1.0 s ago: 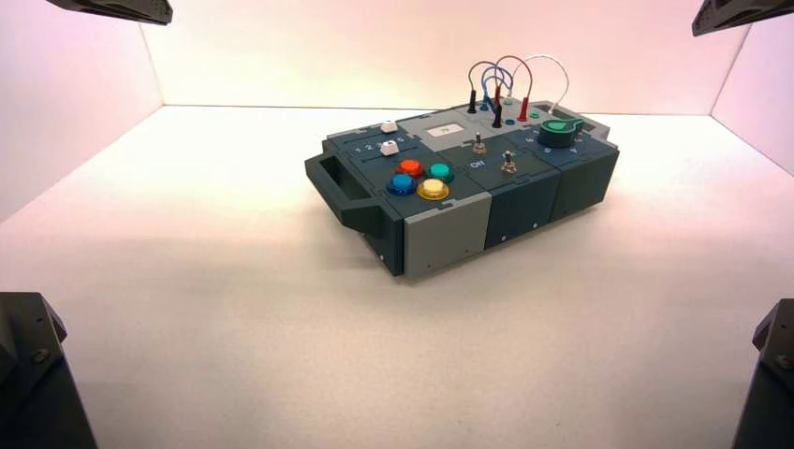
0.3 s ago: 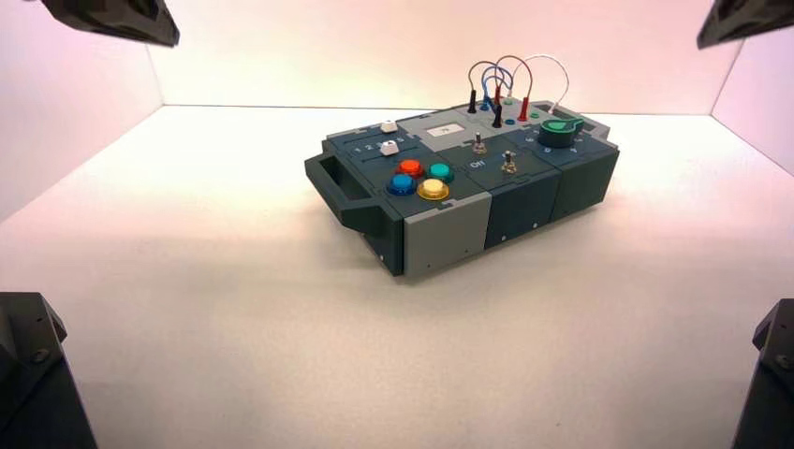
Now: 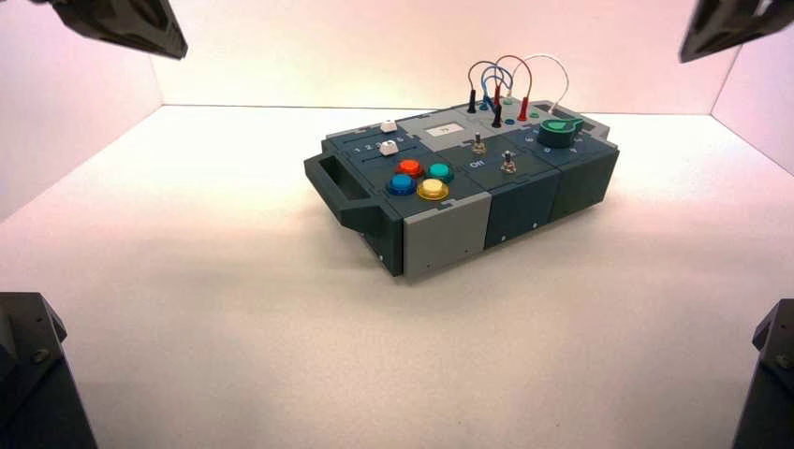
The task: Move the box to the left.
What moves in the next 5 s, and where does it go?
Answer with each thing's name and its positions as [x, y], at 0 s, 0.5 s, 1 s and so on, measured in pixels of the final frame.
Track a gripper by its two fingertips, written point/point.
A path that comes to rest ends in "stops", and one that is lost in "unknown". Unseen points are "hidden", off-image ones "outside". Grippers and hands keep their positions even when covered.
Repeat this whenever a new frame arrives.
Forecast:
robot's left gripper: [160, 53]/[160, 53] [194, 3]/[194, 3] [237, 49]/[237, 49] [282, 87]/[282, 87] [284, 107]/[284, 107] [301, 106]/[301, 106] [309, 119]/[309, 119] [321, 149]/[321, 149] [326, 174]/[326, 174] [335, 173]/[335, 173] [325, 169]/[325, 169]
robot's right gripper: [710, 50]/[711, 51] [654, 63]/[655, 63] [621, 80]/[622, 80] [617, 92]/[617, 92] [612, 131]/[613, 131] [621, 148]/[621, 148] [624, 155]/[624, 155] [622, 156]/[623, 156] stops

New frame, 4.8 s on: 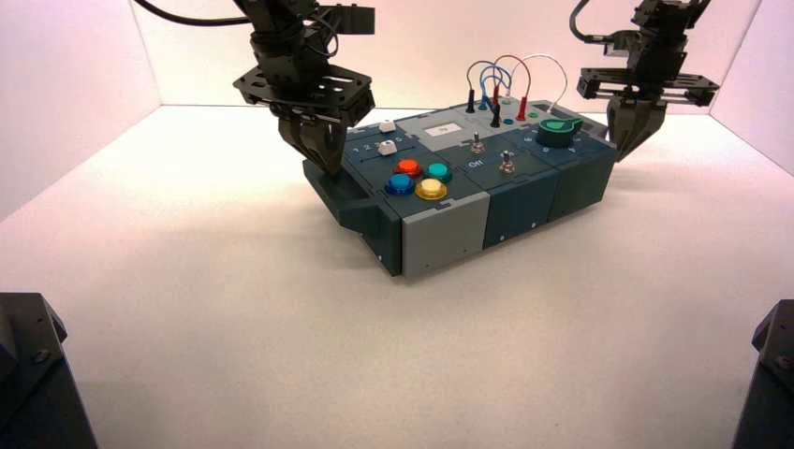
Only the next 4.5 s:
grey control box with buttons and wires: [458, 179] [445, 179] [429, 178] [404, 178] [386, 179] [371, 180] [343, 182] [317, 185] stops
robot's left gripper: [330, 172]/[330, 172] [313, 170]/[313, 170] [297, 170]/[297, 170] [285, 160]/[285, 160] [275, 161]/[275, 161] [262, 163]/[262, 163] [239, 158]/[239, 158] [223, 167]/[223, 167] [218, 122]/[218, 122] [216, 73]/[216, 73]
robot's right gripper: [621, 156]/[621, 156] [604, 157]/[605, 157] [584, 159]/[584, 159] [554, 155]/[554, 155] [539, 156]/[539, 156] [522, 155]/[522, 155] [496, 157]/[496, 157] [477, 166]/[477, 166] [478, 154]/[478, 154] [506, 89]/[507, 89]

